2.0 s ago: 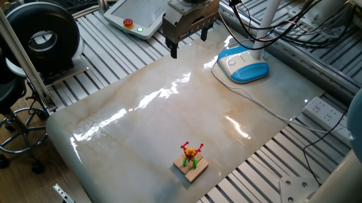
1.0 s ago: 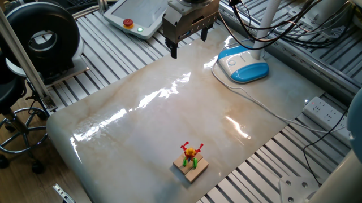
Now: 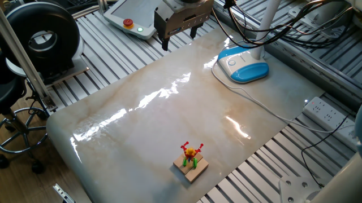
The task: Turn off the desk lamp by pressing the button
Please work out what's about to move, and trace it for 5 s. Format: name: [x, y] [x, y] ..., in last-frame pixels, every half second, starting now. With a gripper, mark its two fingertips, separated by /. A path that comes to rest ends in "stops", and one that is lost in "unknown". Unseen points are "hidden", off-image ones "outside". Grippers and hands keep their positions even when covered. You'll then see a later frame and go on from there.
gripper: [165, 46]/[190, 36] [173, 55]/[198, 44] [188, 59]/[209, 43] [189, 59]/[210, 44] [185, 58]/[208, 45] [185, 57]/[208, 44] [187, 56]/[210, 43] [194, 49]/[214, 32] [185, 45]/[206, 29] [185, 45]/[206, 29] [191, 47]/[212, 31]

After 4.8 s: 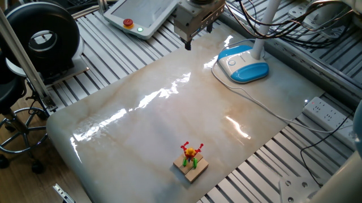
gripper: [188, 46]/[208, 30] [194, 48]/[214, 33] [196, 53]/[216, 39] [203, 57]/[222, 43] [210, 62]/[227, 47] [213, 64]/[232, 51] [213, 62]/[234, 51] [211, 61]/[231, 51] [209, 63]/[229, 52] [208, 63]/[229, 53] [214, 64]/[234, 52]

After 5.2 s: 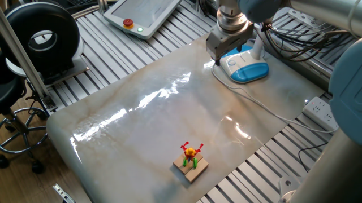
gripper: [219, 63]/[239, 51] [222, 63]/[242, 50] [216, 67]/[237, 56] [215, 68]/[235, 56] [212, 67]/[232, 55] [211, 67]/[231, 56] [211, 68]/[230, 57] [211, 69]/[230, 58] stops

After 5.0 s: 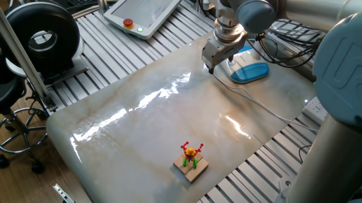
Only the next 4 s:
gripper: [212, 72]/[230, 60] [212, 72]/[230, 61] [212, 73]/[230, 62] [212, 74]/[230, 62] [212, 74]/[230, 63] [211, 73]/[229, 61] [206, 73]/[225, 62] [198, 73]/[218, 64] [195, 74]/[215, 64]

